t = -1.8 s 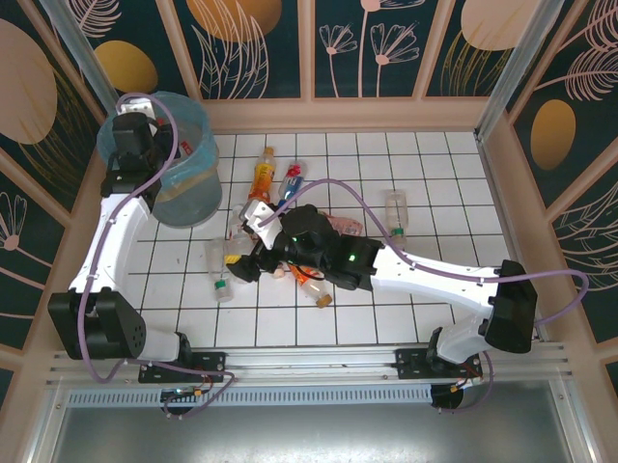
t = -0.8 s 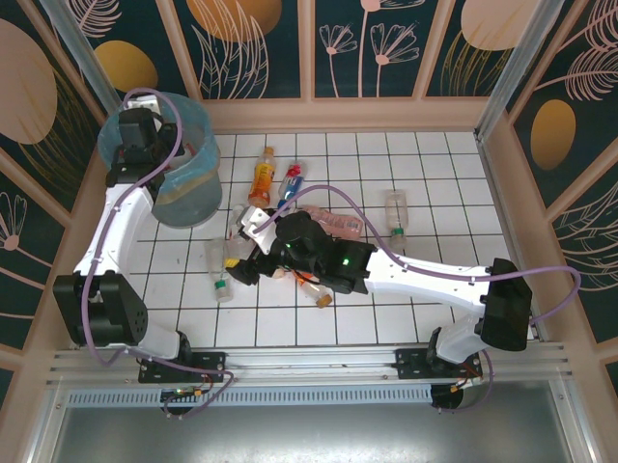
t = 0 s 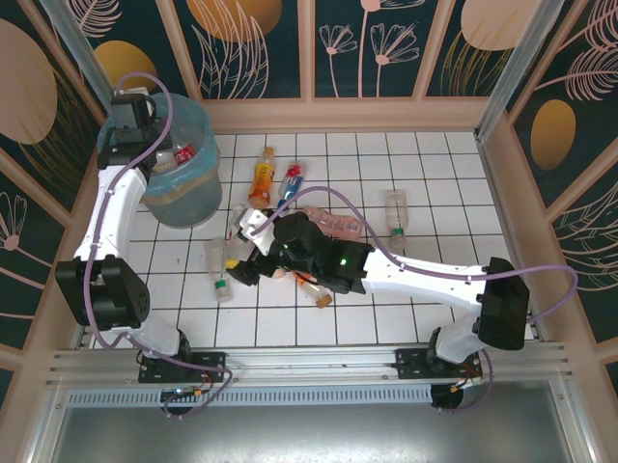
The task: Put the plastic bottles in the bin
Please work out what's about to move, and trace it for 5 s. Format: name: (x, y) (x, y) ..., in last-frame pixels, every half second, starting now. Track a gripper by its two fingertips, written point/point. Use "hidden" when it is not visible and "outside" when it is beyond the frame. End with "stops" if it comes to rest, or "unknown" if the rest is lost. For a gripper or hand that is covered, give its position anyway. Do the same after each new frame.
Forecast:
brown coffee bottle: (270, 249) (270, 249) (270, 249) (270, 249) (270, 249) (270, 249) (272, 248) (274, 246) (281, 242) stops
robot's left gripper: (144, 129)/(151, 128) (141, 139)/(147, 138) (143, 147)/(150, 146) (141, 148)/(160, 144) (108, 128)/(136, 120) (180, 174)/(201, 173) (195, 206)/(215, 205) (185, 202)/(207, 201) (185, 202)/(208, 201) (185, 202)/(208, 201) (184, 199)/(207, 196)
robot's right gripper: (230, 260)/(252, 224) (229, 267)/(250, 232) (229, 268)/(249, 232) (229, 268)/(250, 232) (229, 249)/(255, 219) (241, 232)/(264, 219) (233, 259)/(255, 248) (232, 263)/(256, 253) (236, 262)/(259, 254) (238, 263)/(259, 254) (245, 260)/(262, 253)

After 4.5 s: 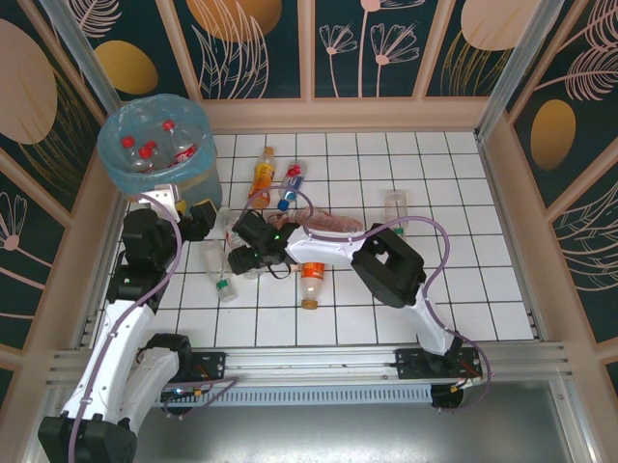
clear bottle with red and white label: (238, 244) (243, 238) (255, 211) (288, 196) (296, 194) (288, 201) (279, 208) (243, 185) (200, 154) (166, 134) (168, 151)
robot's left gripper: (185, 202)/(208, 201) (184, 198)/(206, 195) (186, 163)/(208, 161) (222, 152)/(242, 152) (246, 144)/(262, 146) (260, 148)/(273, 152) (264, 150)/(266, 150) (242, 128)/(248, 128) (119, 31)/(133, 29) (106, 66)/(118, 62) (131, 107)/(141, 103)
robot's right gripper: (238, 263)/(259, 254) (245, 259)/(262, 253) (255, 239)/(271, 232) (292, 223)/(308, 216) (297, 229)/(311, 218) (287, 239)/(298, 227) (281, 242)/(294, 227) (280, 240)/(306, 215) (285, 232)/(313, 206) stops

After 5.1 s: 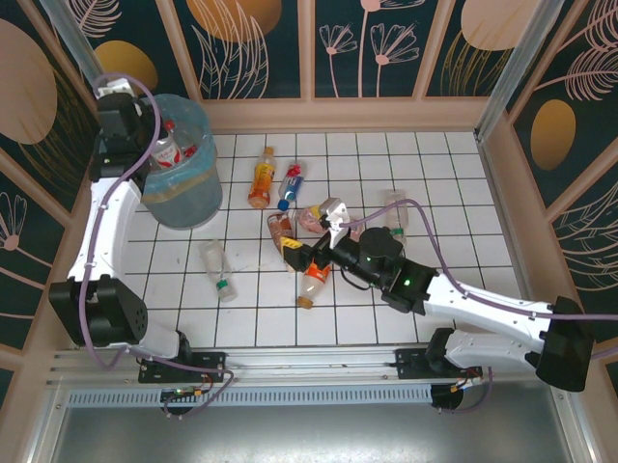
clear bottle with red and white label: (168, 154) (173, 163) (175, 162) (176, 163) (177, 164) (177, 164) (179, 163) (183, 160) (186, 159) stops
robot's left gripper: (136, 114)/(146, 111) (151, 131)/(160, 128) (153, 128)/(162, 126) (165, 124)/(174, 124) (171, 130)/(180, 130) (167, 128)/(177, 128) (160, 134)/(183, 130) (143, 87)/(153, 85) (177, 135)/(178, 134) (150, 98)/(158, 96) (210, 144)/(218, 144)
robot's right gripper: (283, 238)/(311, 212) (279, 241)/(307, 216) (286, 241)/(315, 218) (290, 240)/(318, 218) (283, 244)/(311, 222) (282, 245)/(310, 222) (284, 242)/(312, 220) (283, 243)/(311, 221) (286, 241)/(315, 221) (305, 212)/(337, 199) (314, 225)/(340, 208)

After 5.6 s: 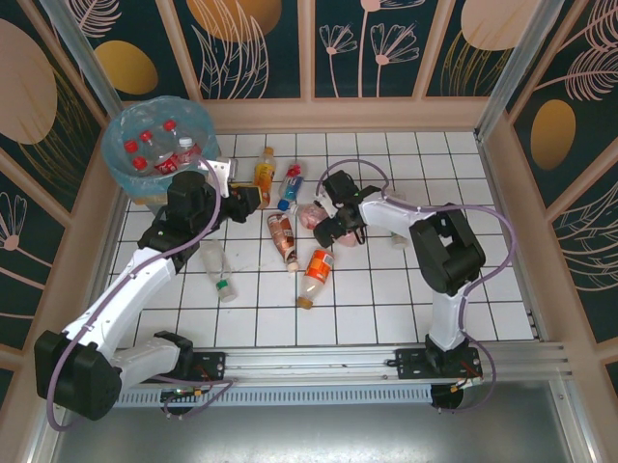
pink bottle with white cap: (326, 225) (331, 218) (324, 191) (304, 191) (298, 196) (291, 202) (283, 203) (259, 168) (172, 93) (157, 135) (169, 161)
robot's left gripper: (251, 187)/(260, 189) (250, 184)/(260, 185) (248, 159)/(266, 161) (267, 160)/(279, 166) (263, 156)/(275, 168) (265, 160)/(274, 168) (271, 167)/(272, 167) (224, 114)/(229, 115) (109, 42)/(120, 39) (119, 94)/(128, 92) (154, 136)/(161, 135)
robot's right gripper: (324, 237)/(347, 220) (333, 231)/(348, 220) (327, 217)/(343, 205) (303, 219)/(315, 205) (297, 224)/(308, 210) (290, 232)/(299, 217) (285, 236)/(296, 218) (289, 225)/(313, 193) (282, 227)/(306, 194) (278, 234)/(301, 200) (273, 240)/(295, 206)

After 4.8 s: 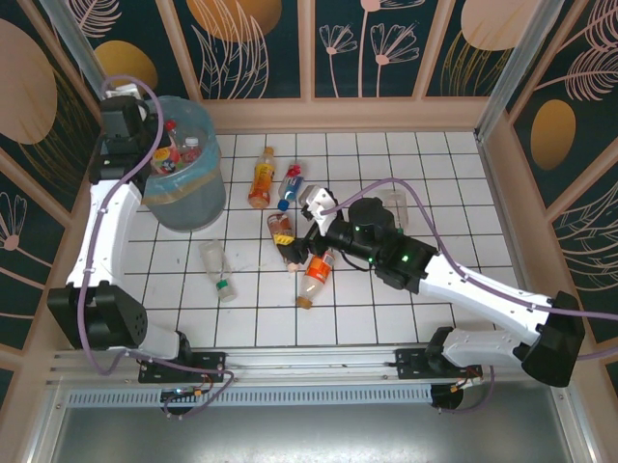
pink bottle with white cap: (165, 157) (173, 165) (175, 165) stops
clear square bottle with green band: (397, 218) (397, 218) (397, 218) (397, 218) (397, 218) (397, 218) (397, 218) (397, 218) (394, 213) (343, 205) (327, 206)
robot's left gripper: (142, 122)/(149, 120) (157, 143)/(164, 141) (161, 149)/(168, 148) (149, 134)/(171, 130) (151, 105)/(153, 105) (162, 125)/(167, 124) (265, 171)/(275, 175) (284, 179)/(300, 185) (279, 171)/(304, 178) (291, 158)/(321, 162) (319, 176)/(336, 179)
robot's right gripper: (276, 235)/(299, 201) (273, 244)/(295, 211) (273, 245)/(295, 212) (270, 248)/(292, 215) (266, 250)/(288, 217) (295, 235)/(323, 213) (383, 205)/(417, 207) (387, 212)/(417, 217) (384, 216)/(402, 218) (332, 213)/(347, 204) (314, 219)/(328, 206)

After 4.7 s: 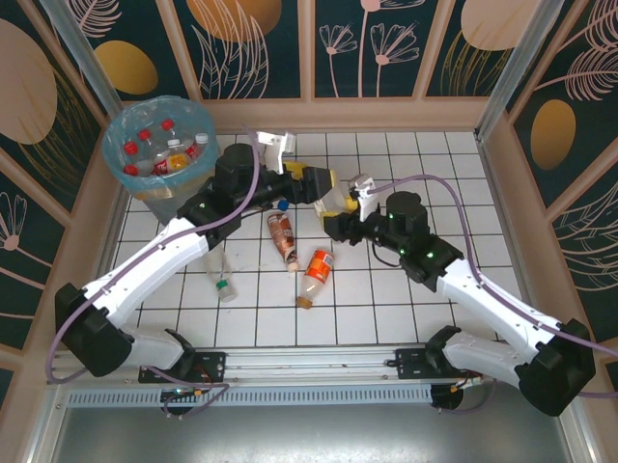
clear square bottle with green band: (332, 205) (323, 206) (246, 150) (183, 110) (173, 138) (180, 155) (182, 157) (183, 159) stops
robot's left gripper: (308, 167)/(333, 172) (319, 175)/(333, 178) (269, 109)/(291, 112) (129, 68)/(157, 62) (151, 108)/(173, 103) (155, 128)/(183, 122) (187, 143)/(187, 143) (190, 142)/(191, 142) (138, 115)/(156, 110) (226, 170)/(245, 173) (228, 193)/(248, 195)
robot's right gripper: (322, 214)/(336, 203) (313, 219)/(330, 203) (309, 213)/(338, 192) (310, 213)/(338, 191) (313, 215)/(342, 194) (312, 219)/(341, 199) (311, 220)/(339, 201) (310, 221)/(339, 202) (308, 230)/(341, 223) (278, 236)/(307, 227) (275, 236)/(297, 230)

